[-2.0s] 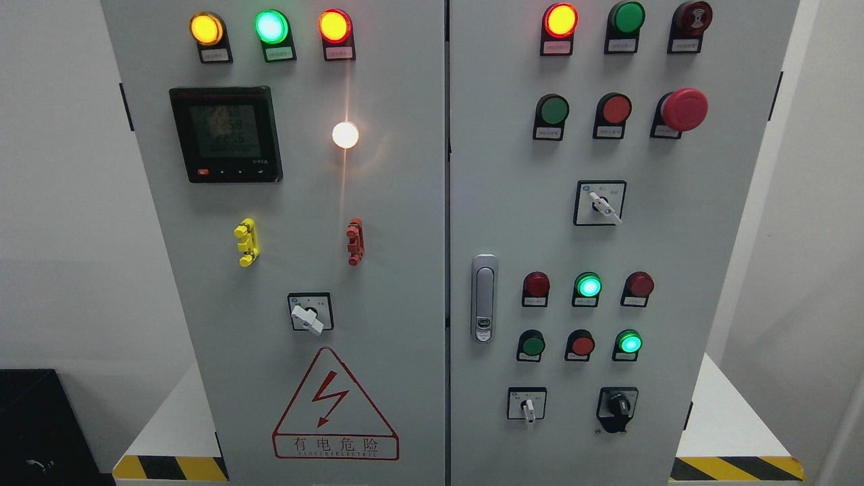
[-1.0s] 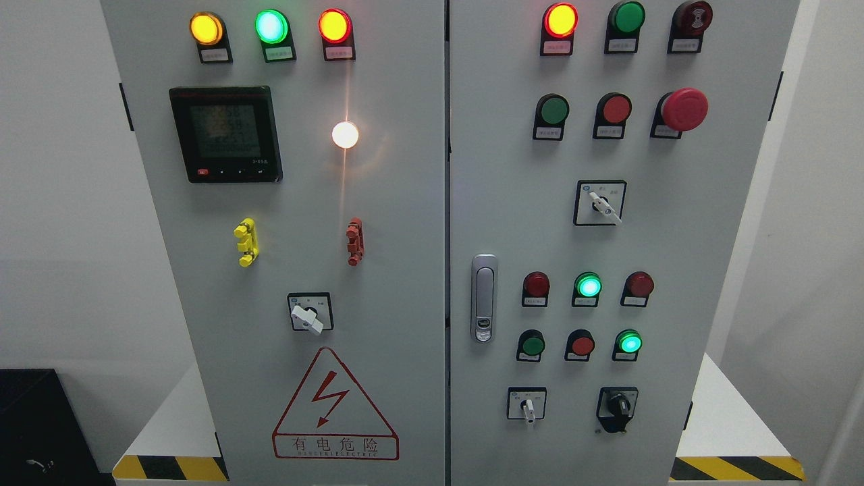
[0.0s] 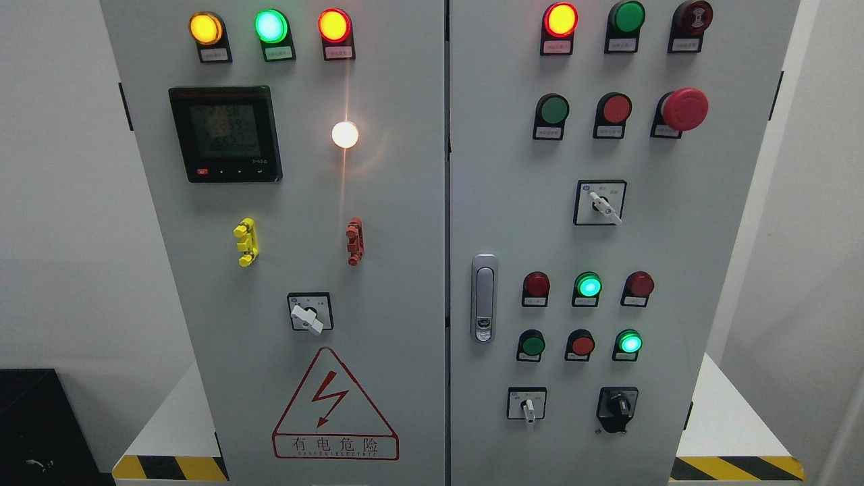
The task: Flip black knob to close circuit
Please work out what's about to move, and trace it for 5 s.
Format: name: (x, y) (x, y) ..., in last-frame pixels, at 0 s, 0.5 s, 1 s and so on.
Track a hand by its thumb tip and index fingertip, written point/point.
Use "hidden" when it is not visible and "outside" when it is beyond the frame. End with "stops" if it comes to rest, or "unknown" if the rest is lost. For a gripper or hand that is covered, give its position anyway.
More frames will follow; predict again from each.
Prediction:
five-fingered robot hand: outside outside outside (612, 427)/(664, 435) (607, 420)/(660, 428) (609, 421)/(664, 428) (617, 423)/(671, 427) (623, 424)/(676, 426) (626, 423)/(679, 425) (626, 425)/(680, 429) (618, 425)/(672, 431)

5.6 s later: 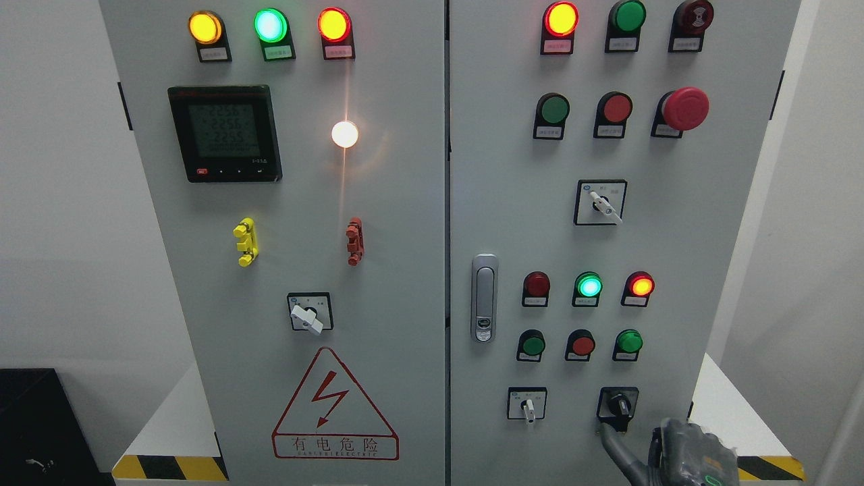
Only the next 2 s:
five-fingered robot hand: (606, 425)/(659, 433) (597, 440)/(650, 445) (599, 453)/(651, 455) (610, 462)/(661, 469) (624, 471)/(673, 483)

